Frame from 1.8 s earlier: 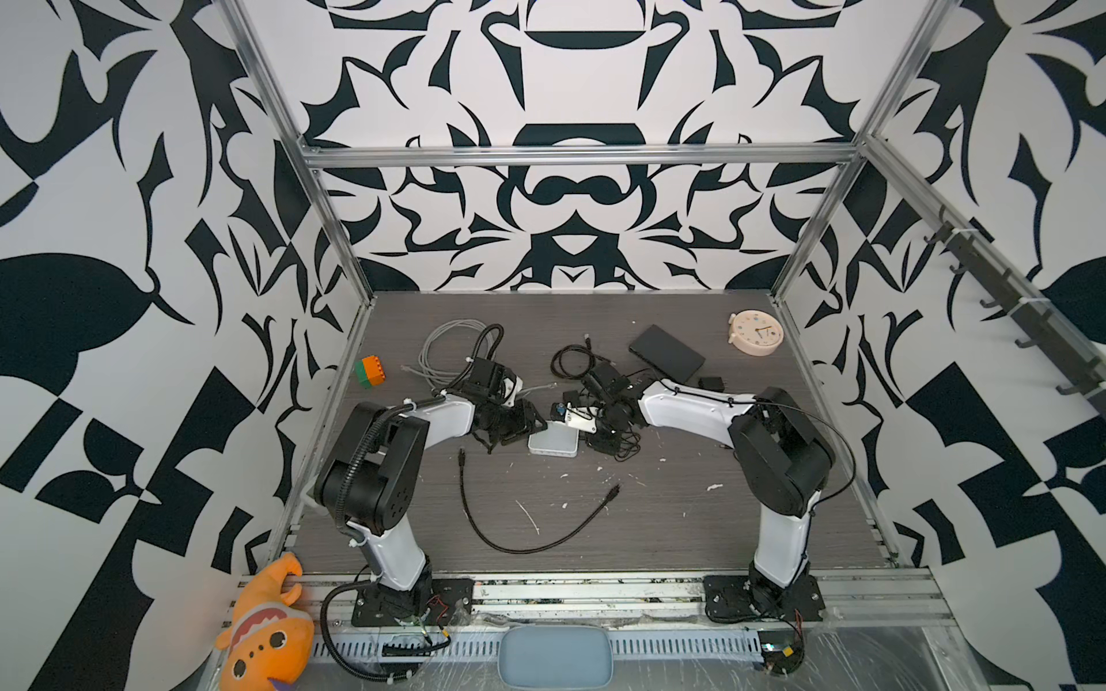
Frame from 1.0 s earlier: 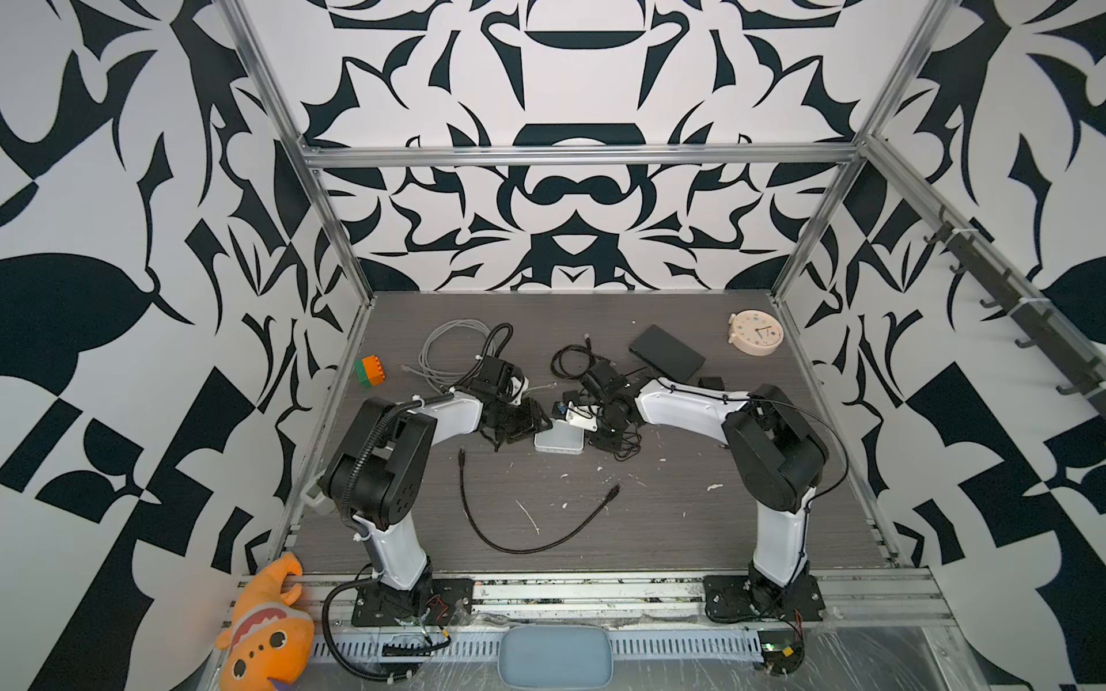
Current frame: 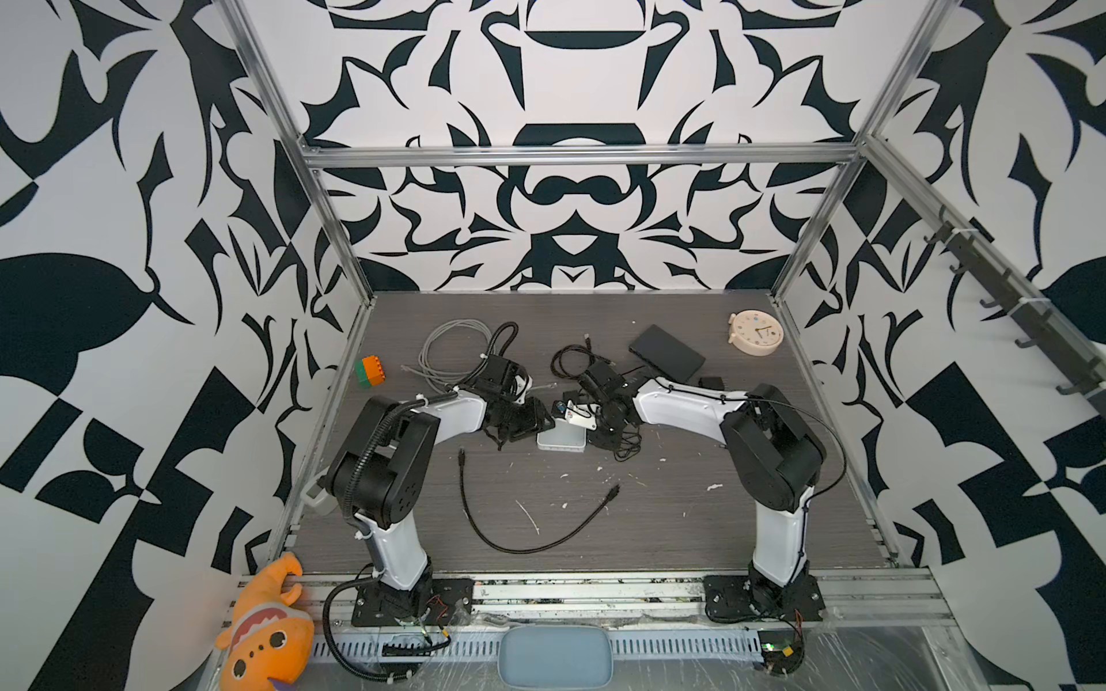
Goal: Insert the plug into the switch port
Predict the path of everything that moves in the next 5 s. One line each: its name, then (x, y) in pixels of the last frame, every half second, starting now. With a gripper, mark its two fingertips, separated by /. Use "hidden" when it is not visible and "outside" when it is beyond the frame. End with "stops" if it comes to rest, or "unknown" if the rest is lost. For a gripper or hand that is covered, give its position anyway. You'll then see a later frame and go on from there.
long black ethernet cable: (529, 515) (529, 515) (529, 515) (529, 515) (529, 515) (529, 515) (528, 513) (524, 502) (524, 498) stops
robot's left gripper: (540, 432)/(556, 426) (528, 423)/(545, 416) (545, 411)/(564, 411) (595, 478)/(614, 488) (600, 494)/(614, 504) (598, 494)/(612, 505) (599, 494)/(605, 499) (590, 481)/(592, 483) (592, 465)/(594, 466) stops
robot's right gripper: (593, 436)/(593, 435) (583, 431)/(585, 420) (608, 408)/(614, 397) (634, 405)/(645, 400) (652, 414)/(663, 409) (655, 412)/(666, 408) (664, 408)/(676, 405) (646, 413)/(657, 412) (613, 431)/(622, 433) (605, 436)/(616, 438) (602, 440)/(610, 441)

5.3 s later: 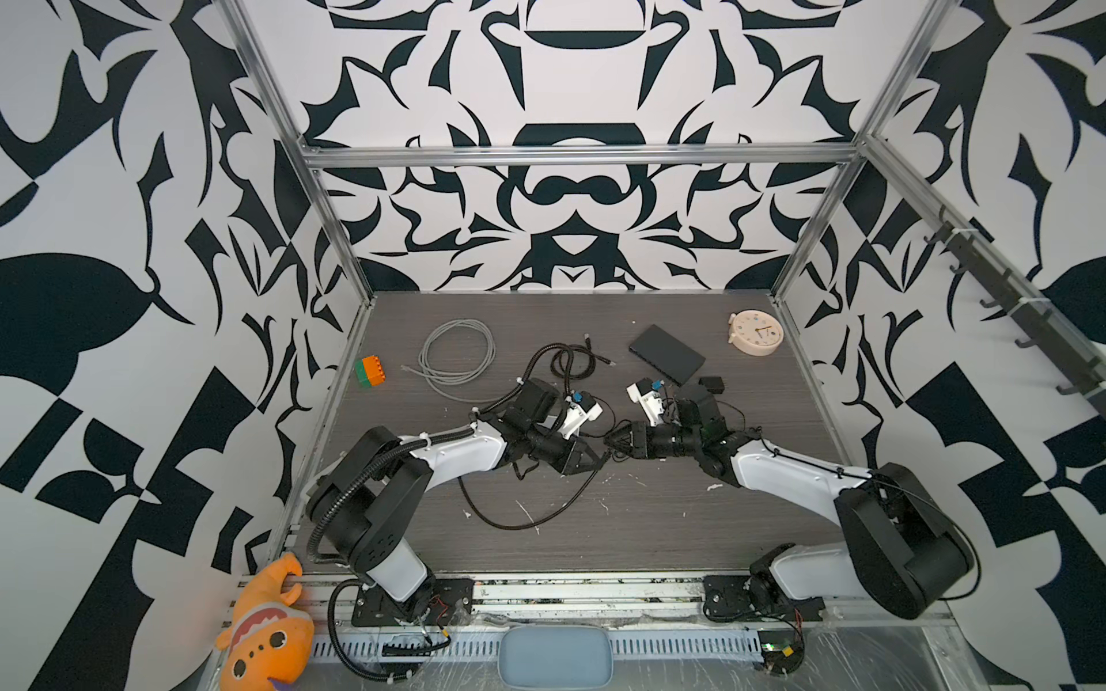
robot's left gripper: (599, 463)/(601, 464) (597, 463)/(599, 463) (589, 453)/(595, 456) (590, 463)/(604, 472) (612, 474)/(614, 476) (607, 457)/(609, 459) (604, 450)/(606, 452) (603, 448)/(605, 450) (597, 437)/(602, 441) (579, 433)/(594, 443) (590, 457)/(605, 470)
robot's right gripper: (605, 441)/(609, 442) (607, 442)/(608, 442) (616, 452)/(616, 452) (648, 444)/(652, 446) (651, 445)/(656, 447) (618, 453)/(625, 453) (612, 448)/(618, 447) (608, 444)/(611, 442) (608, 438)/(608, 438) (618, 445)/(618, 445) (622, 447)/(622, 447)

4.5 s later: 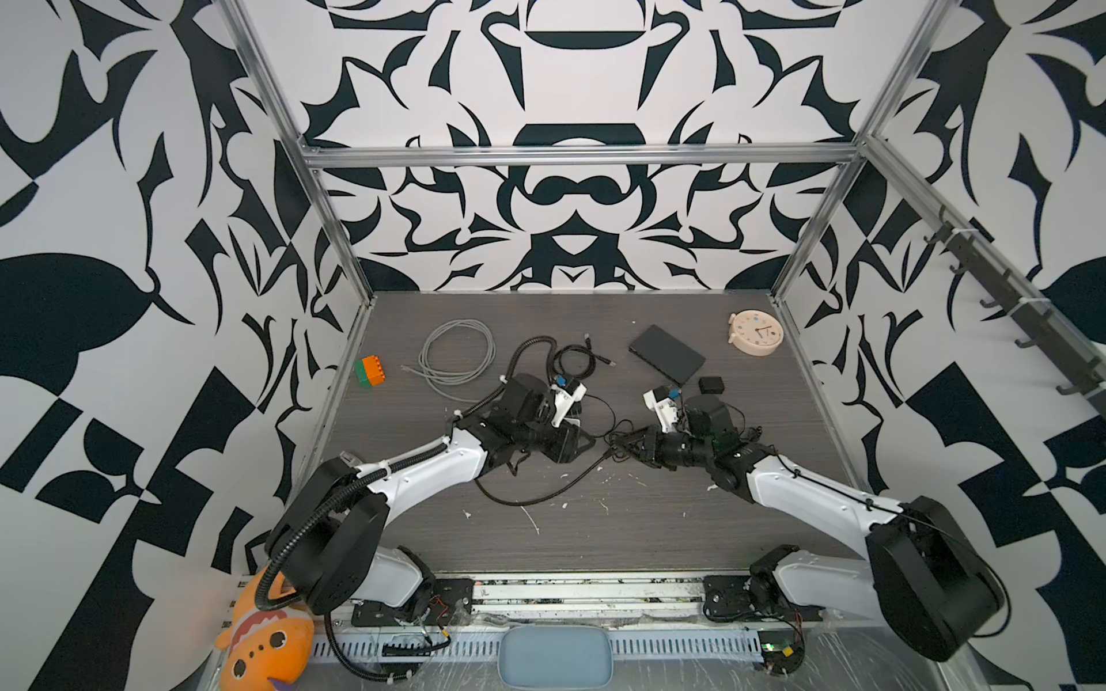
long black ethernet cable: (527, 472) (529, 471) (532, 470) (534, 470) (534, 473) (533, 474) (528, 475) (487, 470) (473, 475) stops
robot's left gripper: (579, 433)/(594, 443) (590, 457)/(605, 470) (605, 454)/(614, 463) (613, 455)/(619, 460) (607, 458)/(613, 464) (609, 458)/(612, 462) (603, 457)/(606, 460) (561, 445)/(565, 447) (537, 442)/(541, 444) stops
robot's right gripper: (618, 445)/(618, 445) (622, 447)/(622, 447) (623, 449)/(623, 449) (623, 450)/(623, 450) (623, 451)/(623, 451) (621, 450)/(622, 450) (617, 440)/(623, 444) (590, 425)/(607, 416) (555, 444)/(572, 413) (554, 448)/(566, 421) (578, 453)/(593, 431)

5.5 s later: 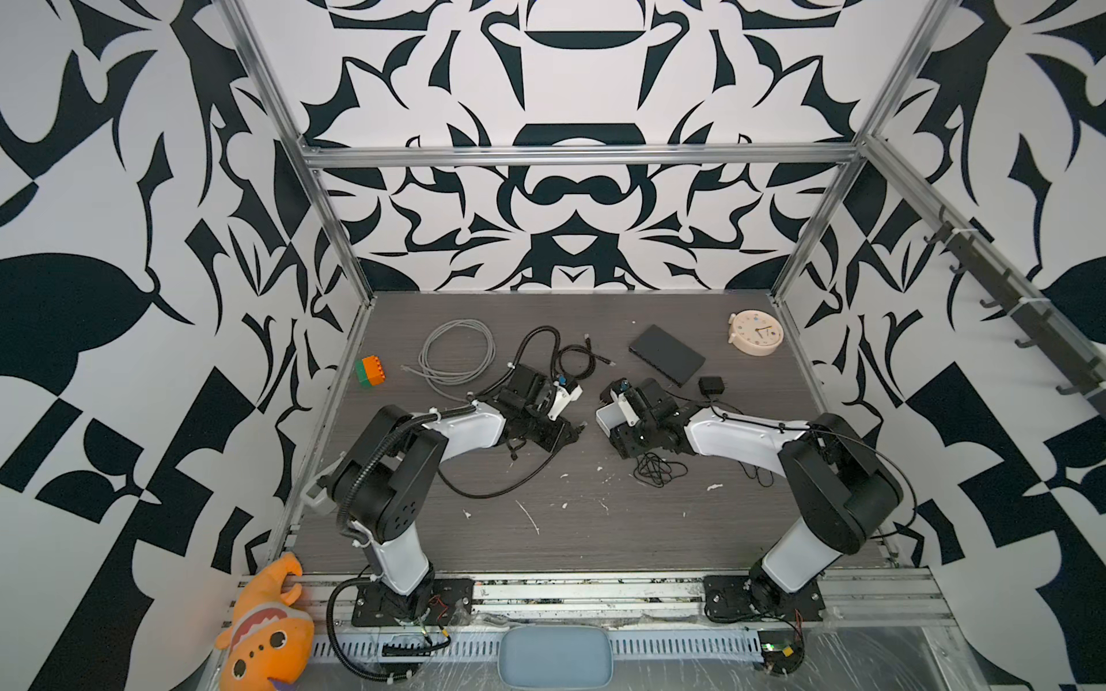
long black ethernet cable: (491, 463) (502, 454) (514, 453) (521, 454) (524, 456) (528, 456) (529, 456) (527, 458) (524, 460) (519, 466) (517, 468)
robot's left gripper: (572, 436)/(575, 438) (582, 441)/(585, 444) (600, 444)/(603, 448) (605, 447)/(608, 451) (611, 448)/(614, 452) (611, 446)/(614, 450) (610, 445)/(614, 449) (609, 446)/(613, 450) (607, 446)/(611, 450) (597, 442)/(612, 458) (535, 354)/(557, 360)
robot's right gripper: (616, 442)/(639, 430) (622, 421)/(647, 415) (636, 422)/(659, 418) (636, 427)/(654, 424) (635, 427)/(651, 424) (631, 425)/(646, 422) (632, 426)/(645, 424) (627, 425)/(640, 424) (625, 427)/(640, 426) (612, 439)/(626, 439) (612, 433)/(630, 434)

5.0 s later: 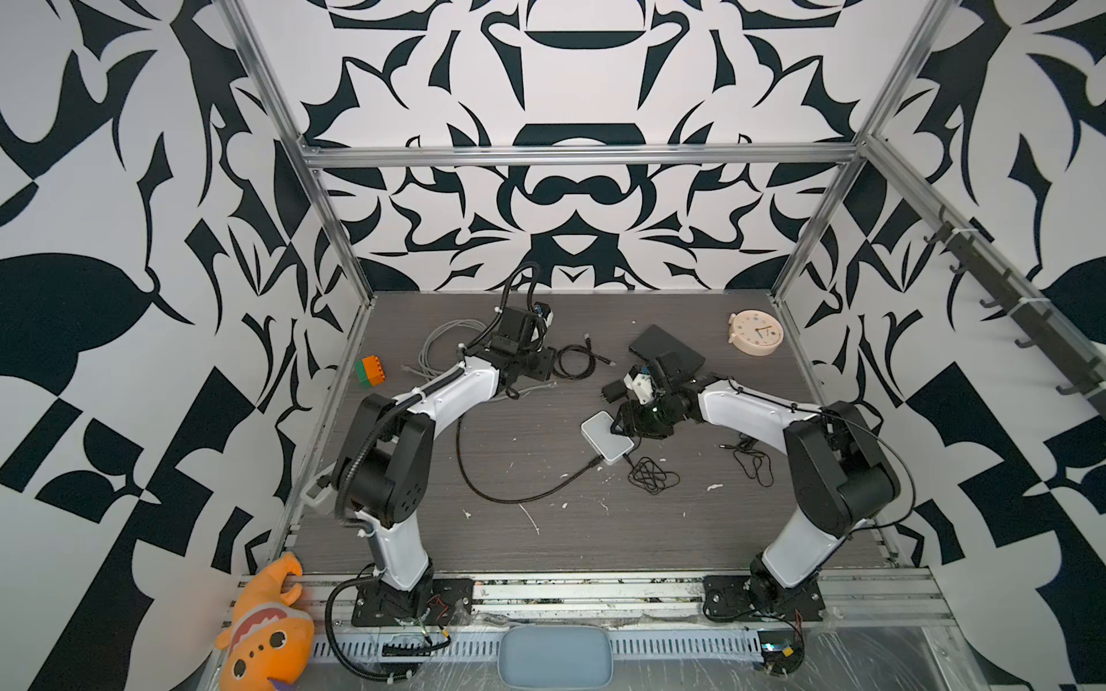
coiled grey cable: (461, 358) (461, 358) (462, 360) (467, 368) (472, 371) (480, 375) (486, 377) (481, 371) (472, 359) stops
robot's left gripper: (534, 353)/(555, 360) (517, 375)/(532, 388) (529, 386)/(535, 391) (542, 387)/(544, 390) (552, 374)/(553, 377) (569, 390)/(571, 393) (572, 388)/(573, 391) (566, 384)/(568, 387) (545, 358)/(547, 360) (546, 349)/(553, 356) (541, 335)/(555, 343)
robot's right gripper: (612, 431)/(631, 433) (615, 424)/(634, 425) (615, 424)/(634, 425) (615, 410)/(634, 411) (614, 387)/(632, 389) (652, 369)/(671, 374) (632, 385)/(647, 390) (608, 373)/(621, 377) (604, 359)/(619, 358) (601, 369)/(617, 362) (601, 364)/(603, 363)

